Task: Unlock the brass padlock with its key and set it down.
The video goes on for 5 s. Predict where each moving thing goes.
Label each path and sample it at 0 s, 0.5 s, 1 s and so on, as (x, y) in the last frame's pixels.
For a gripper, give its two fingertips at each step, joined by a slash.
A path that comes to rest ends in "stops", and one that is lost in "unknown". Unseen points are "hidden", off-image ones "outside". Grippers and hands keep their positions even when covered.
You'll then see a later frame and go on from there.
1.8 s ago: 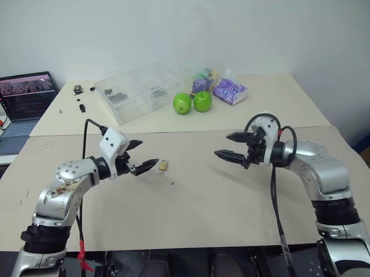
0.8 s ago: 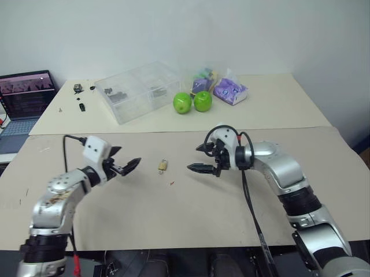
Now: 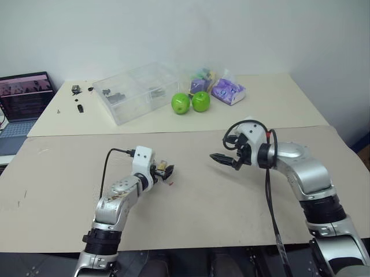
brass padlock with key: (162, 167) (170, 170) (178, 174) (185, 179) (189, 184) (188, 184) (187, 183) (185, 183) stops
left gripper: (156, 164)/(174, 166) (167, 167)/(179, 171) (178, 170)/(184, 177) (187, 173)/(189, 184) (191, 173)/(193, 195) (167, 162)/(171, 184) (143, 150)/(150, 172) (136, 149)/(145, 170) (137, 150)/(147, 172) (138, 155)/(148, 176) (138, 158)/(148, 179)
right gripper: (223, 140)/(209, 155) (223, 138)/(210, 154) (223, 137)/(210, 153) (225, 136)/(212, 151) (231, 136)/(216, 152) (209, 149)/(200, 168) (188, 162)/(184, 183) (183, 171)/(182, 191) (182, 175)/(182, 195) (180, 176)/(179, 192) (178, 179)/(177, 188)

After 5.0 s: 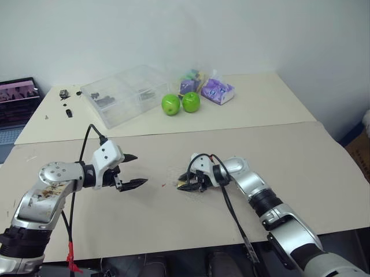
brass padlock with key: (183, 184) (197, 175) (206, 168) (208, 163) (210, 159) (208, 153) (208, 150) stops
left gripper: (138, 158)/(148, 179) (153, 154)/(165, 174) (171, 155)/(182, 169) (180, 159)/(187, 165) (190, 163)/(191, 161) (196, 158)/(199, 157) (200, 154)/(202, 152) (199, 154)/(200, 152) (200, 153)/(201, 152) stops
right gripper: (178, 179)/(177, 188) (192, 171)/(191, 180) (200, 163)/(200, 173) (203, 158)/(202, 169) (205, 154)/(204, 164) (202, 148)/(201, 159) (202, 145)/(201, 156) stops

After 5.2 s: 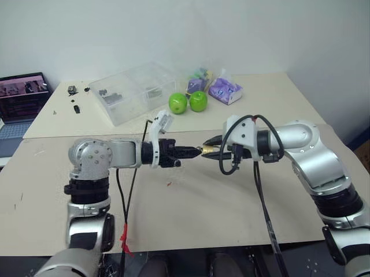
left gripper: (201, 152)/(202, 152) (199, 151)/(200, 153) (195, 156)/(201, 158) (205, 158)/(213, 157) (206, 156)/(212, 154) (206, 154)/(212, 151) (207, 149)/(212, 146) (207, 148)/(210, 146) stops

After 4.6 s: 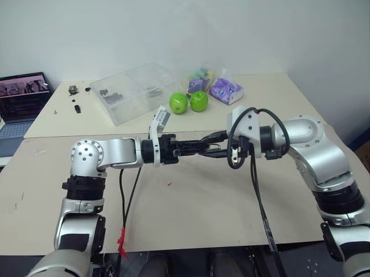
brass padlock with key: (208, 147) (207, 146) (206, 147) (204, 148) (201, 147) (201, 147) (201, 147) (201, 145) (199, 143) (195, 148) (184, 163)
left gripper: (207, 147)/(210, 145) (206, 147)/(209, 145) (206, 147)/(208, 145) (203, 147)/(204, 145) (200, 145)/(201, 143) (201, 145)/(202, 143) (201, 145)/(202, 143) (201, 144)/(202, 143) (199, 142)/(200, 140) (195, 147)/(197, 145) (185, 162)/(186, 161)
right gripper: (200, 140)/(198, 154) (200, 140)/(198, 153) (202, 140)/(200, 156) (213, 143)/(209, 164) (216, 146)/(213, 152) (208, 149)/(207, 151) (206, 149)/(205, 151) (203, 146)/(203, 149) (207, 150)/(207, 152) (215, 147)/(214, 149) (231, 140)/(229, 144)

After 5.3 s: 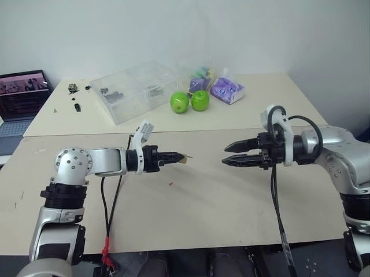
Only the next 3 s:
brass padlock with key: (183, 159) (190, 166) (190, 178) (187, 182) stops
left gripper: (184, 158)/(185, 156) (190, 164)/(191, 163) (190, 177)/(192, 176) (187, 182)/(189, 181) (181, 181)/(187, 178) (156, 171)/(160, 174) (160, 148)/(168, 170)
right gripper: (224, 150)/(221, 161) (223, 142)/(218, 163) (223, 138)/(216, 162) (223, 138)/(217, 162) (224, 138)/(217, 161) (225, 138)/(219, 161) (228, 140)/(222, 163)

